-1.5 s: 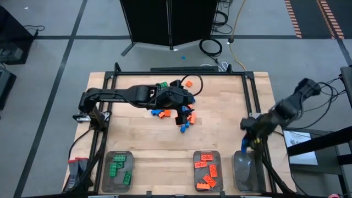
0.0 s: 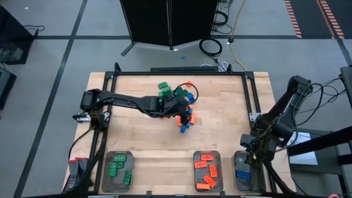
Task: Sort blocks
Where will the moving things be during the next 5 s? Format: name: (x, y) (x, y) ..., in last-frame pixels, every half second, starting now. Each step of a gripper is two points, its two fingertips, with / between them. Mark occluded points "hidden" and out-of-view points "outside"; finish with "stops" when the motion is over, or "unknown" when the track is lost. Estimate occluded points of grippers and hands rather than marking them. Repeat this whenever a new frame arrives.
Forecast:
robot's left gripper: (182, 104)/(190, 112) (191, 109)/(200, 115) (188, 116)/(197, 121) (194, 115)/(199, 118) (195, 117)/(198, 119) (199, 116)/(203, 120) (198, 116)/(198, 123) (200, 118)/(199, 128) (198, 115)/(198, 128) (197, 118)/(197, 130) (198, 119)/(197, 129)
robot's right gripper: (244, 162)/(246, 151) (242, 157)/(244, 148) (242, 157)/(244, 148) (242, 157)/(244, 147) (242, 157)/(244, 147) (242, 157)/(243, 147) (241, 156)/(243, 146) (240, 155)/(242, 145) stops

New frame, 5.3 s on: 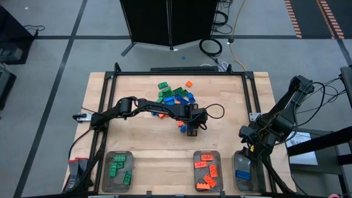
long orange brick: (196, 123) (203, 117) (210, 148) (207, 157) (204, 166) (203, 172) stops
orange brick: hidden (187, 119) (187, 119) (187, 119) (187, 119) hidden (187, 119) hidden (210, 122) hidden hidden
robot's left gripper: (197, 119)/(197, 124) (207, 117)/(207, 122) (213, 148)/(212, 154) (211, 163)/(211, 168) (210, 156)/(209, 169) (188, 104)/(195, 114) (186, 108)/(195, 113) (186, 120)/(195, 125) (186, 118)/(194, 122) (211, 119)/(214, 126) (213, 122)/(213, 129)

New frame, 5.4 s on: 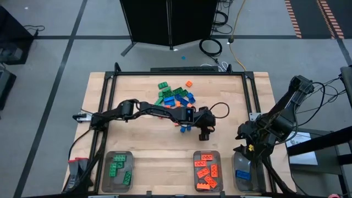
orange brick: hidden hidden (211, 120) (210, 123) (209, 125) (209, 127) (213, 117) (212, 150) (212, 164) (206, 175) (201, 181)
robot's left gripper: (213, 122)/(213, 130) (213, 121)/(212, 128) (214, 116)/(214, 124) (212, 115)/(211, 126) (213, 118)/(211, 129) (211, 124)/(210, 128) (215, 116)/(215, 120) (215, 147)/(214, 152) (215, 164)/(214, 169) (212, 165)/(210, 175) (200, 136)/(202, 148)

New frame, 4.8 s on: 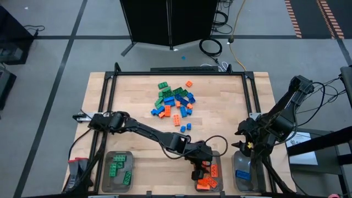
long orange brick: (177, 120) hidden hidden hidden hidden hidden (178, 120) (178, 120) (178, 120) (177, 119) (182, 115)
robot's left gripper: (209, 160)/(209, 172) (180, 105)/(184, 116) (167, 109)/(176, 113) (174, 122)/(184, 125) (173, 122)/(182, 124) (182, 119)/(185, 129) (179, 113)/(177, 123) (182, 115)/(178, 124) (179, 117)/(175, 125) (176, 119)/(175, 122) (180, 113)/(179, 117)

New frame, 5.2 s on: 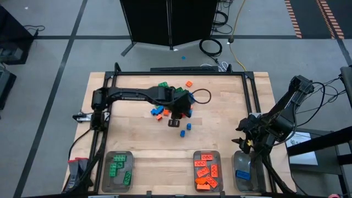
long orange brick: (186, 113) (188, 116) (197, 127) (206, 131) (209, 139) (207, 151) (203, 158) (201, 159) (202, 160) (205, 161) (209, 162)
robot's left gripper: (183, 111)/(182, 115) (185, 114)/(185, 118) (198, 125)/(198, 130) (208, 131)/(209, 137) (212, 138)/(213, 143) (210, 148)/(210, 153) (205, 158)/(205, 163) (202, 158)/(202, 163) (204, 158)/(204, 165) (205, 158)/(205, 167) (203, 129)/(205, 139)

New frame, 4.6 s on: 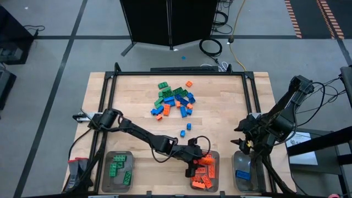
robot's left gripper: (205, 158)/(205, 167) (192, 110)/(195, 120) (168, 94)/(176, 98) (167, 103)/(175, 106) (162, 104)/(169, 107) (166, 104)/(173, 106) (162, 107)/(169, 109) (167, 108)/(174, 111) (169, 109)/(176, 112) (170, 112)/(174, 114) (170, 113)/(173, 114)

